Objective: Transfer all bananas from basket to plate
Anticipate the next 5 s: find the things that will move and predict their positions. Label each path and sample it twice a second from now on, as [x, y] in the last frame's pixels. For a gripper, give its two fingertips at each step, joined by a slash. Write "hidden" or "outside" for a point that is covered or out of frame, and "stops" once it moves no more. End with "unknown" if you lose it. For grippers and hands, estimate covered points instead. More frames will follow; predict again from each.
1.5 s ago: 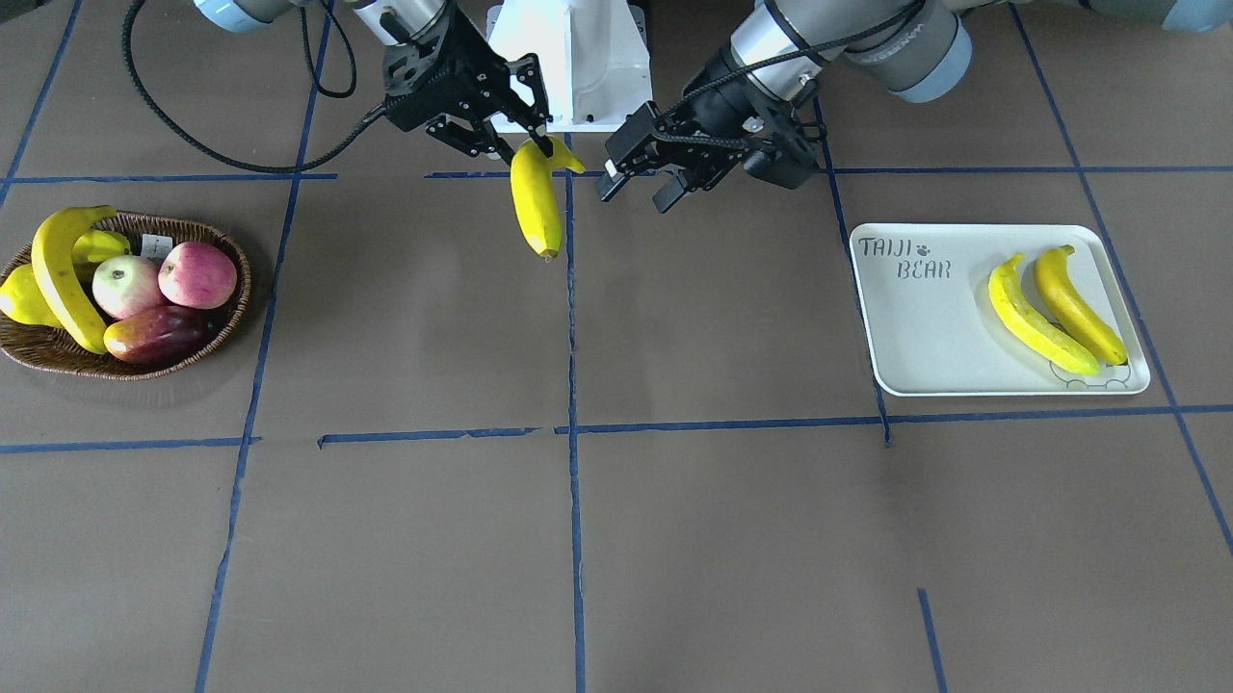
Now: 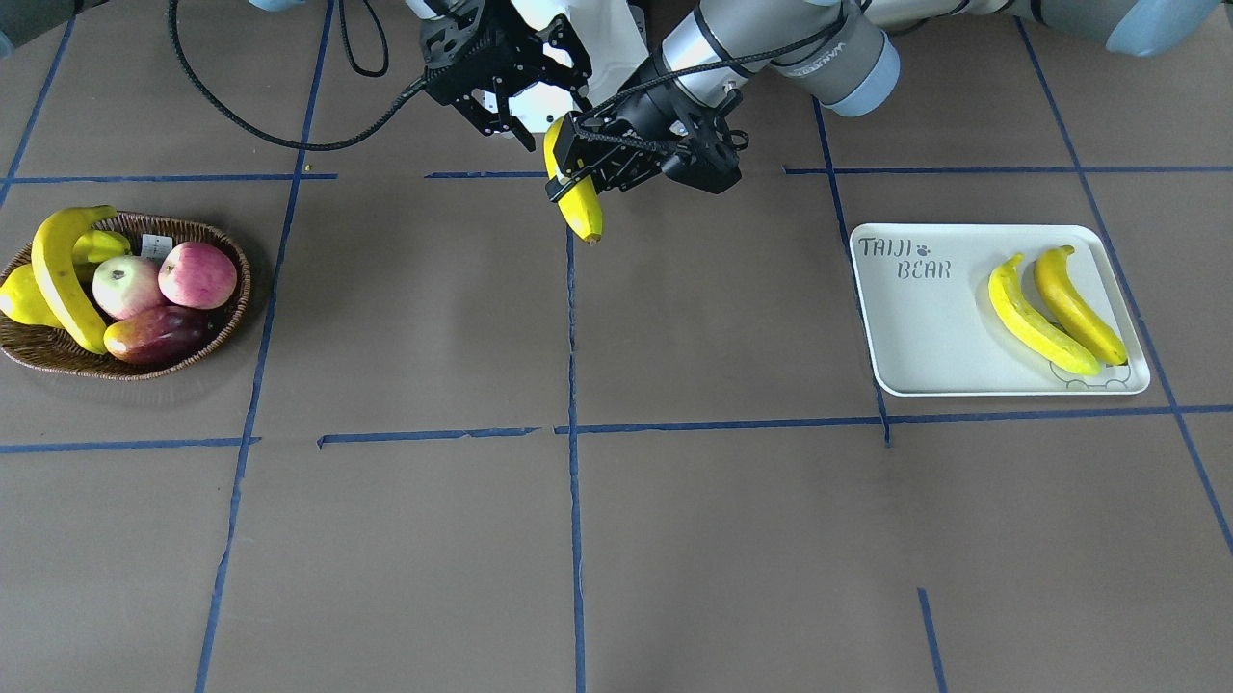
yellow banana: [574, 183] [709, 223] [845, 264] [942, 288] [992, 296] [990, 308] [988, 320] stops
robot's left gripper: [570, 204]/[548, 198] [613, 234]/[592, 231] [805, 300]/[785, 303] [972, 310]/[950, 315] [999, 318]/[977, 325] [1018, 312]/[965, 328] [993, 294]/[932, 307] [938, 279]/[878, 292] [924, 277]/[864, 290] stops
robot's right gripper: [590, 118]/[538, 147] [587, 98]/[520, 136] [532, 113]/[459, 142] [460, 156]/[381, 178] [442, 164]/[362, 185] [369, 189]/[286, 207] [155, 205]/[63, 223] [17, 177]/outside [17, 225]/outside [68, 231]/[12, 232] [83, 239]/[27, 239]

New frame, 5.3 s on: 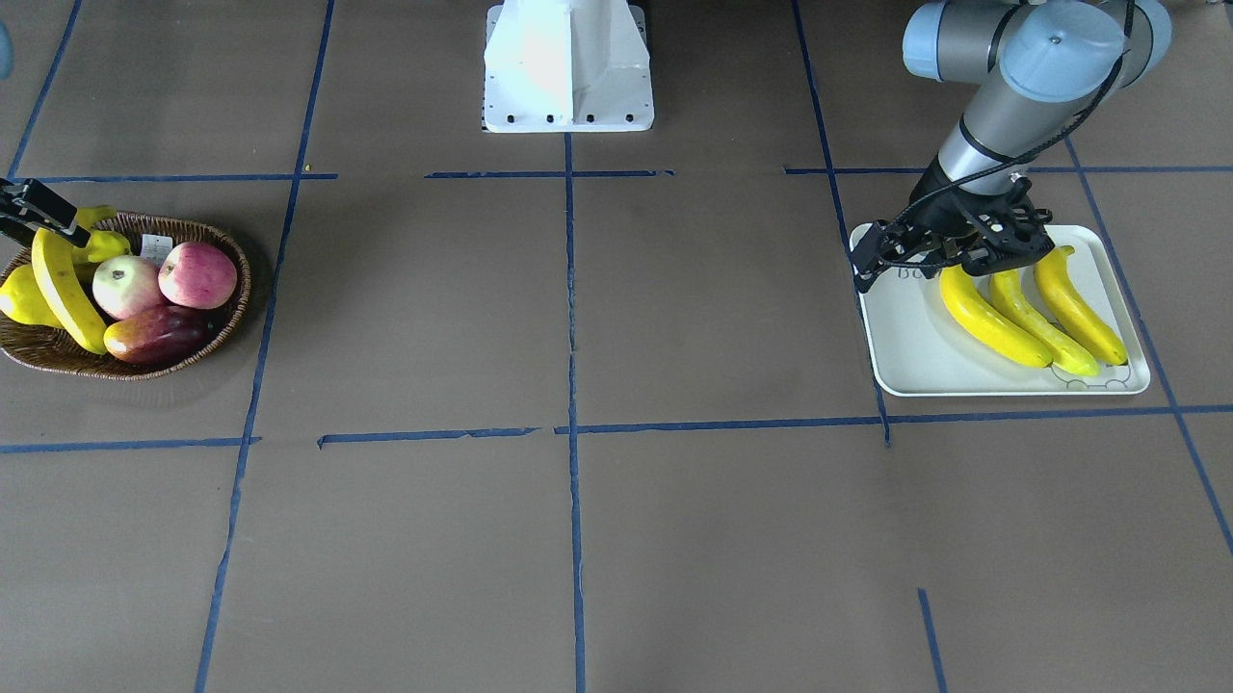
yellow banana: [64, 277] [15, 277] [98, 310] [227, 336] [451, 310] [527, 257] [574, 224] [580, 221] [584, 223] [624, 242] [688, 262]
robot's left gripper: [921, 276]/[861, 289] [922, 277]/[861, 290] [912, 278]/[851, 289] [834, 275]/[776, 281] [759, 260]/[708, 263] [683, 245]/[638, 251] [620, 242]/[573, 253] [596, 238]/[550, 247] [578, 248]/[560, 252] [597, 261]/[580, 266] [721, 310]/[703, 316]
robot's right gripper: [84, 242]/[44, 243] [32, 233]/[8, 237] [32, 235]/[5, 246] [241, 293]/[211, 304] [485, 248]/[455, 259] [568, 190]/[537, 203] [579, 180]/[549, 193] [582, 177]/[552, 191] [583, 175]/[551, 190] [597, 139]/[528, 174] [557, 122]/[485, 157]

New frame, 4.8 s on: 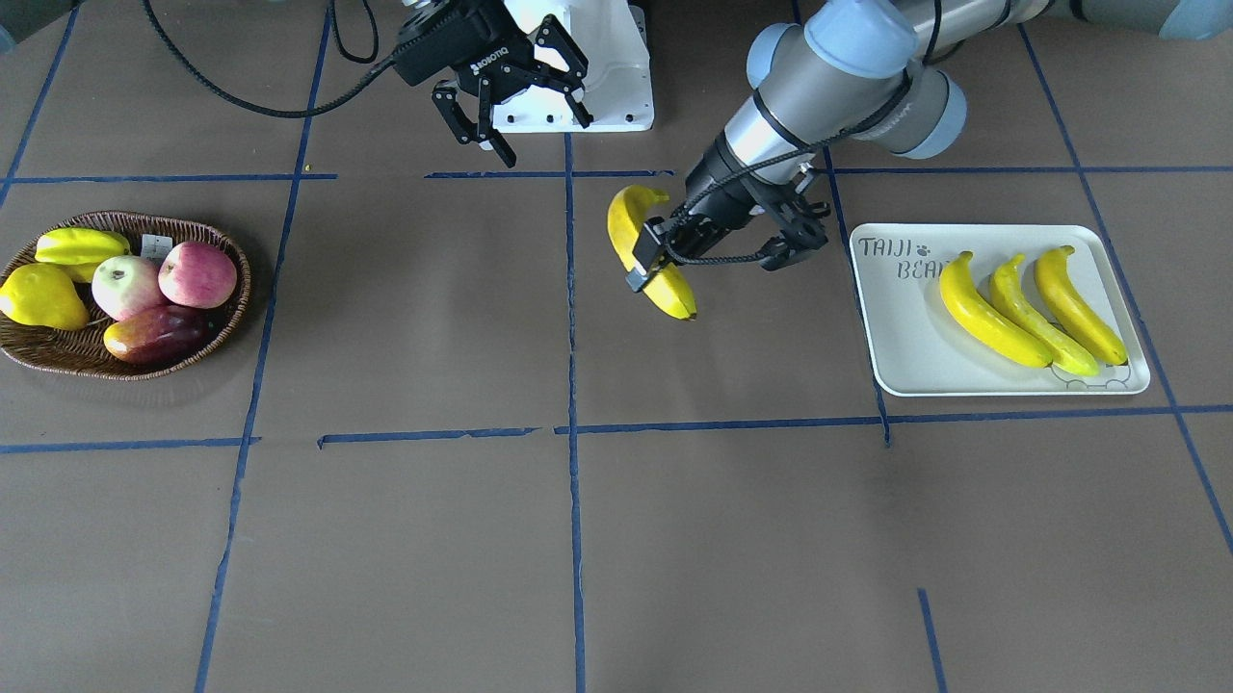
yellow banana: [645, 252] [735, 273] [825, 295] [916, 316] stops
robot's left gripper: [649, 284]/[632, 289] [813, 329]/[793, 335] [926, 326]/[907, 334] [948, 310]/[903, 339] [967, 292]/[913, 312] [1124, 285]/[1058, 290] outside outside outside stops
robot's right gripper: [586, 128]/[517, 165] [509, 129]/[433, 161] [440, 152]/[358, 180] [381, 171]/[296, 198] [191, 226]/[91, 249] outside outside outside outside outside outside

